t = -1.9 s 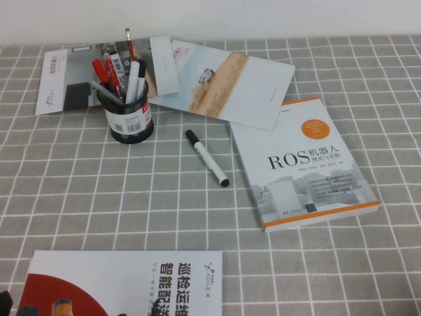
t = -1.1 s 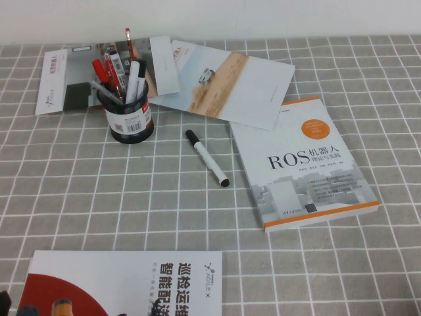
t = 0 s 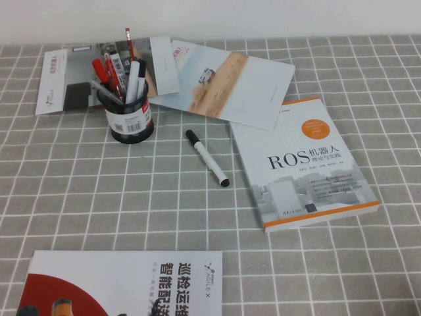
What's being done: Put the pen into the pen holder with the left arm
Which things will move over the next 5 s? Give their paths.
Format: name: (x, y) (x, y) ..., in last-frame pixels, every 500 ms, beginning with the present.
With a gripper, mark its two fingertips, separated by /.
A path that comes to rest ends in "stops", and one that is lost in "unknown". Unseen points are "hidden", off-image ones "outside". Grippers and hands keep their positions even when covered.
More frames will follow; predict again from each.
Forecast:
white marker pen with black cap: (207, 158) (207, 158) (207, 158) (207, 158) (207, 158) (207, 158) (207, 158) (208, 159) (208, 160) (208, 139) (192, 113)
black robot gripper: outside outside (20, 184)/(32, 186) (149, 161)/(160, 162) (212, 152)/(227, 157) (205, 148)/(230, 149) (200, 146)/(231, 144) (201, 153)/(224, 152) (203, 160)/(218, 160) (203, 139)/(216, 141) (186, 104)/(202, 111)

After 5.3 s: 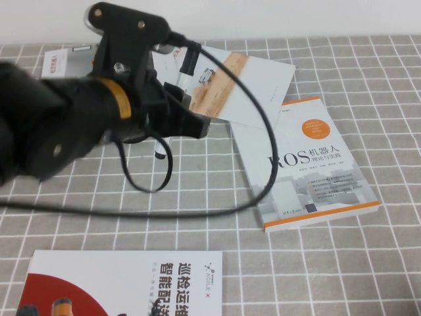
white marker pen with black cap: (177, 101) (122, 69) (95, 54) (108, 64) (115, 72) (121, 80) (123, 84) stops
black robot gripper: (168, 86)/(187, 96) (111, 61)/(129, 64) (83, 50)/(101, 48) (90, 58)/(110, 56) (62, 57)/(95, 57) (34, 56)/(80, 59) outside outside outside outside outside

